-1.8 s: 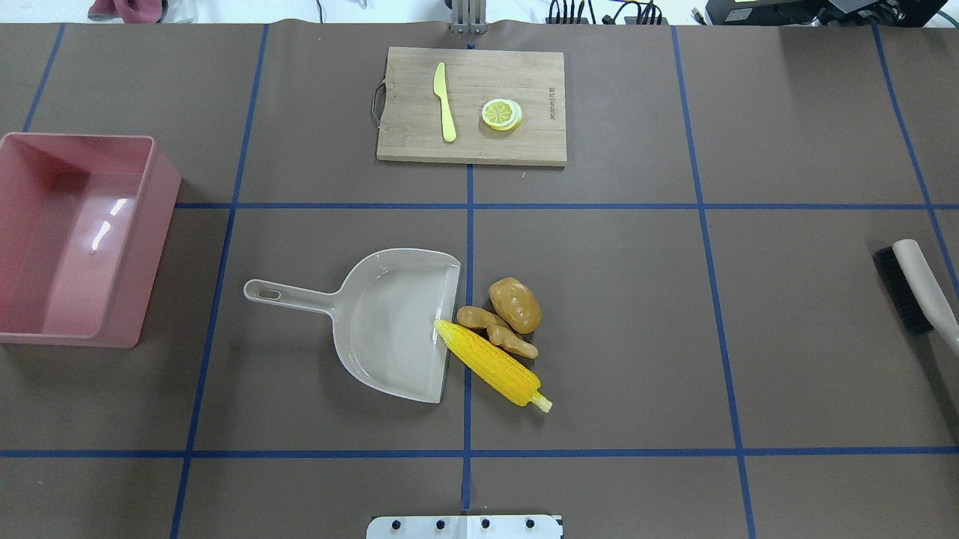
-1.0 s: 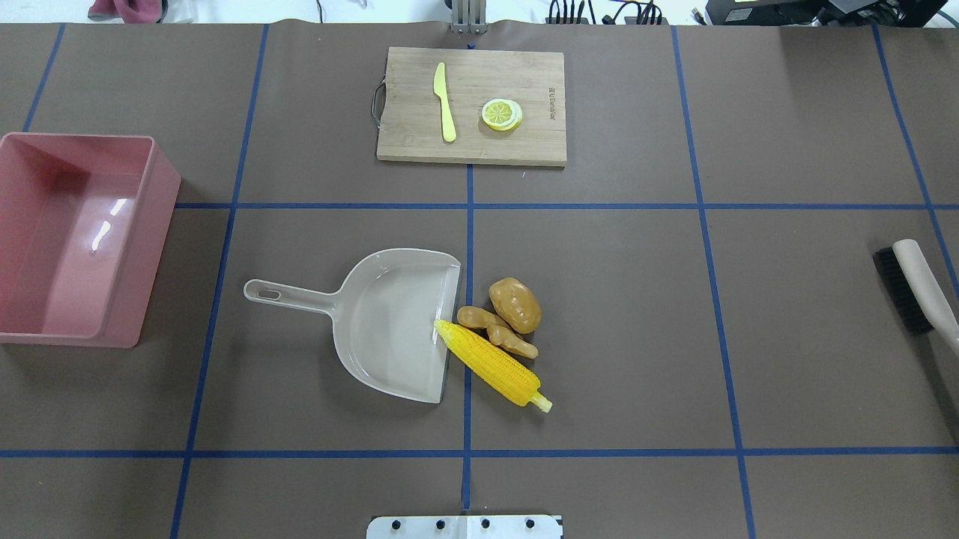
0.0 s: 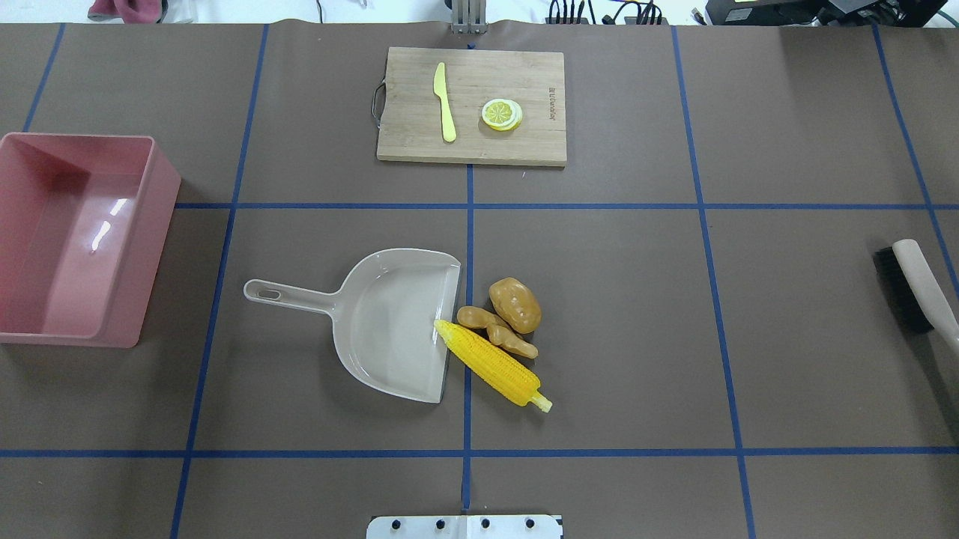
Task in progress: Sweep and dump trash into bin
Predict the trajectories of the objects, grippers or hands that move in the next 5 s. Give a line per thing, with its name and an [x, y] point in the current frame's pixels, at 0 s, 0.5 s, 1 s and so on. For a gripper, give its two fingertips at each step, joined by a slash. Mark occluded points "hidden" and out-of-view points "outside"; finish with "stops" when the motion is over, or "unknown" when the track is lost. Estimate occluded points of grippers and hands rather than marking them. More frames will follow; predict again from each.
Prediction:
white brush with black bristles: [925, 302] [925, 302] [925, 302] [925, 302] [926, 300] [862, 283] [749, 279] [680, 296] [634, 321] [593, 348] [562, 360]
robot's left gripper: outside outside outside outside/[25, 245] [136, 184]/[159, 227] [190, 190]/[205, 239] [258, 239]/[256, 300] [289, 239]/[270, 305] [299, 249]/[286, 308] [310, 258]/[301, 312] [332, 272]/[324, 325]
robot's right gripper: outside outside [957, 378]/outside [953, 388]/outside outside [901, 364]/[918, 361] [766, 352]/[783, 351] [678, 373]/[696, 372] [635, 404]/[654, 404] [587, 425]/[606, 425] [557, 434]/[576, 434]

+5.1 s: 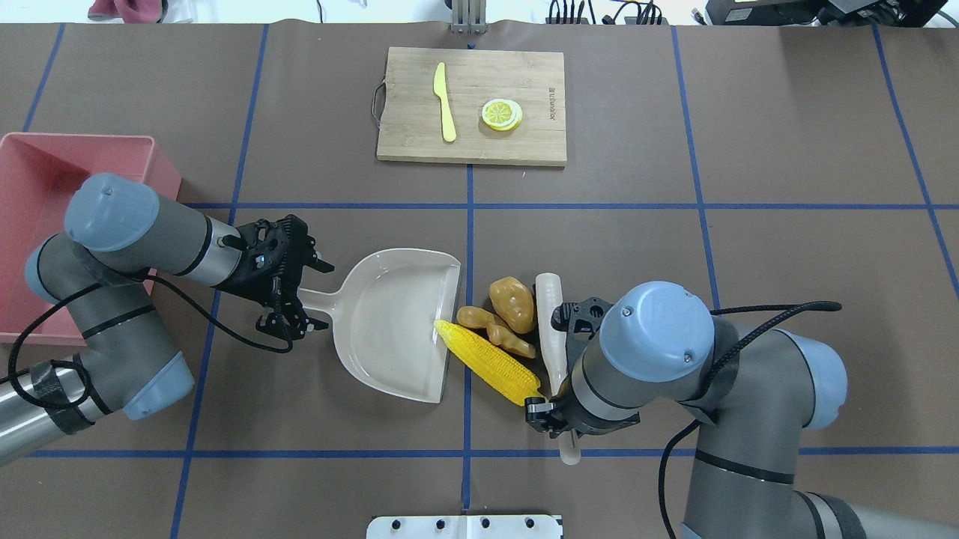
white brush with black bristles: [556, 362] [511, 363] [478, 361] [467, 354] [485, 366] [542, 404] [575, 453] [575, 471] [571, 475] [552, 462] [522, 443]
yellow corn cob: [491, 365] [481, 382] [473, 394] [472, 399] [472, 401] [472, 401] [472, 401] [472, 401] [472, 401] [469, 401] [451, 391]
brown potato: [512, 304] [474, 300] [441, 297] [421, 293] [409, 290] stops
tan ginger root: [496, 331] [453, 335] [419, 339] [403, 341] [394, 343] stops
robot's left gripper: [334, 274]/[328, 327] [338, 283]/[332, 335] [341, 286]/[336, 338] stops
robot's right gripper: [549, 435]/[568, 435] [500, 436]/[519, 436] [454, 435]/[473, 436] [430, 424]/[450, 424] [483, 432]/[505, 433] [559, 498]/[582, 499] outside outside outside outside [510, 512]/[531, 506]

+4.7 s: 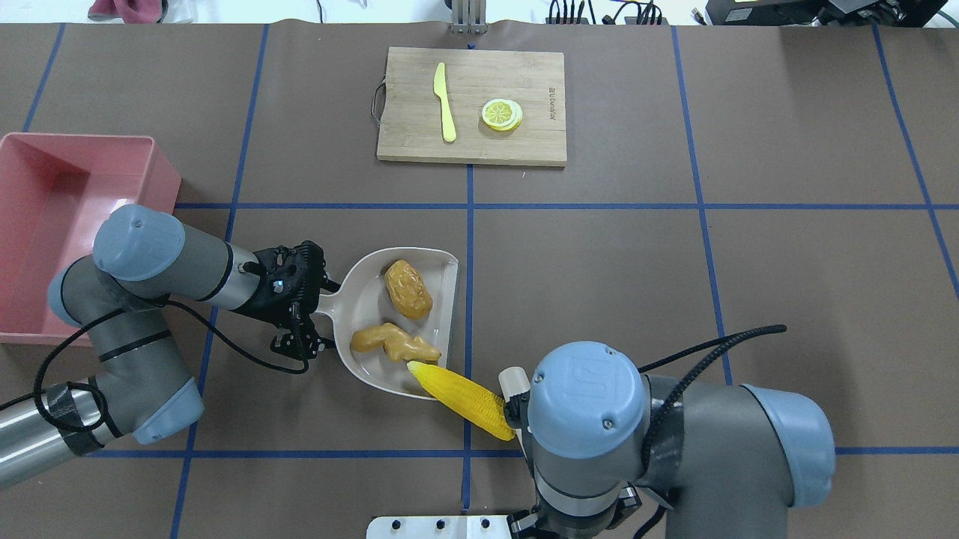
white brush with black bristles: [550, 461] [505, 431] [460, 401] [417, 381] [413, 332] [527, 291] [656, 283] [789, 285] [922, 287] [934, 298] [935, 299]
yellow corn cob: [469, 401] [441, 385] [412, 369] [402, 357] [402, 356] [402, 356] [403, 355] [406, 354] stops
brown potato: [408, 289] [408, 288] [408, 288] hidden hidden hidden [413, 268] [412, 265] [411, 262] stops
tan ginger root: [394, 343] [392, 333] [390, 322] hidden [390, 308] [390, 308] [390, 308] stops
robot's right gripper: [534, 532]/[555, 525] [498, 503]/[519, 497] [464, 479]/[485, 473] [432, 457]/[453, 452] [421, 412]/[442, 409] [541, 360]/[563, 358] [726, 333]/[746, 330] [885, 340]/[903, 335] outside outside outside

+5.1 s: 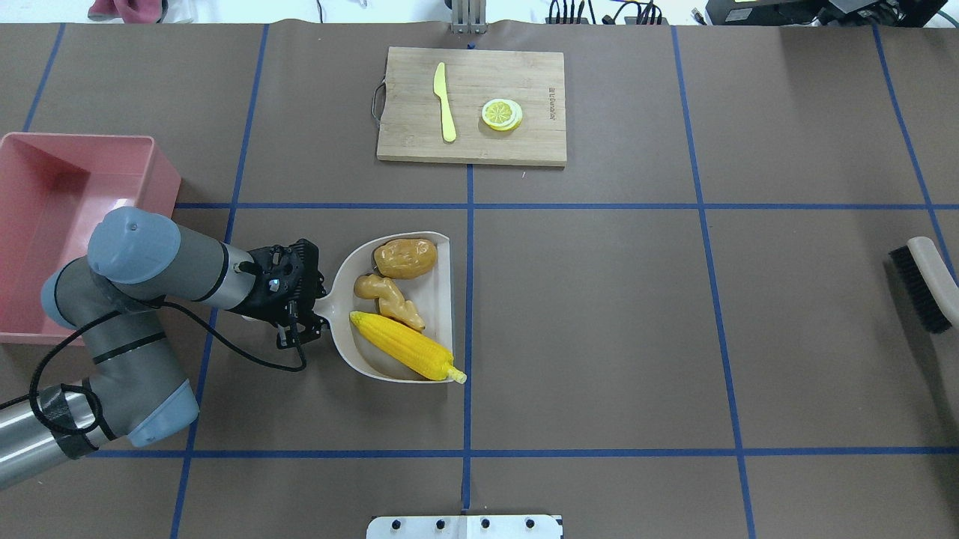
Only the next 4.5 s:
white dustpan: [372, 308] [363, 281] [290, 247] [179, 209] [70, 179] [9, 198] [10, 199] [14, 176] [19, 144] [22, 127]
yellow corn cob: [406, 346] [398, 322] [329, 289] [222, 249] [114, 219] [22, 244] [3, 258] [3, 245] [11, 226] [28, 243]
brown potato: [405, 258] [393, 228] [316, 194] [200, 157] [85, 129] [7, 144] hidden [2, 142] [32, 163] [108, 269]
tan ginger root: [390, 299] [380, 273] [307, 242] [197, 207] [87, 180] [12, 198] hidden hidden [2, 183] [9, 205]
robot's left gripper: [341, 307]/[340, 326] [341, 289]/[340, 309] [268, 243]/[270, 264] [160, 211]/[163, 232] [27, 205]/[31, 226] outside outside outside outside outside

